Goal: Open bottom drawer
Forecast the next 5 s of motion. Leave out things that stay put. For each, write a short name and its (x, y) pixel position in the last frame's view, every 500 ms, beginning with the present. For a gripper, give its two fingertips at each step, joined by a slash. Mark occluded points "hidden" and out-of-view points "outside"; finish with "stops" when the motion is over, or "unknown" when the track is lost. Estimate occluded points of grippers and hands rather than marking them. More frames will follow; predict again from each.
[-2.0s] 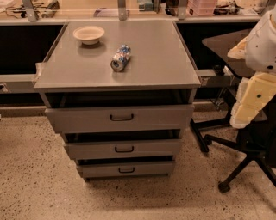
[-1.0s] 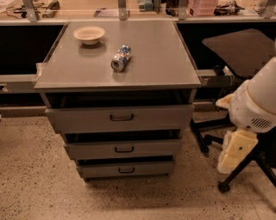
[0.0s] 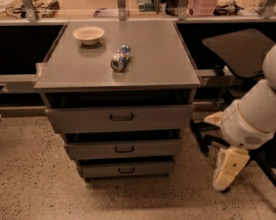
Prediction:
robot gripper: (205, 120)/(219, 187) (187, 145)/(198, 208) (183, 148)/(193, 210) (176, 151)/(185, 212) (165, 159)/(169, 214) (164, 161)/(169, 213) (163, 165)/(169, 213) (164, 167)/(170, 213) (164, 164)/(168, 208) (162, 162)/(165, 205) (161, 162)/(165, 203)

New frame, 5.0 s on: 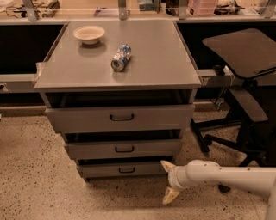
grey drawer with black handle: (125, 166) (125, 166) (125, 166) (125, 166) (125, 166) (125, 166) (125, 166) (125, 166) (125, 168) (125, 171) (125, 171)
robot gripper: (161, 162)/(165, 203) (161, 161)/(166, 201) (159, 161)/(165, 199) (157, 161)/(164, 197) (158, 160)/(164, 195) (158, 160)/(164, 193) (157, 160)/(162, 192) (156, 161)/(161, 192) (155, 162)/(159, 189) (154, 165)/(158, 191) (152, 167)/(156, 192)

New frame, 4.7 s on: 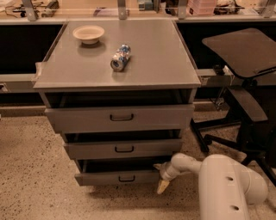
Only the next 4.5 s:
grey drawer with black handle: (125, 171) (125, 171) (125, 176) (126, 182) (126, 184) (126, 184) (126, 184) (126, 185) (126, 188) (126, 189)
robot gripper: (154, 165)/(159, 193) (151, 167)/(155, 192) (149, 176)/(152, 192) (148, 189)/(150, 197) (145, 186)/(151, 206) (143, 182)/(154, 213) (141, 188)/(152, 217) (144, 192)/(152, 218) (147, 191)/(156, 218) (150, 191)/(159, 218)

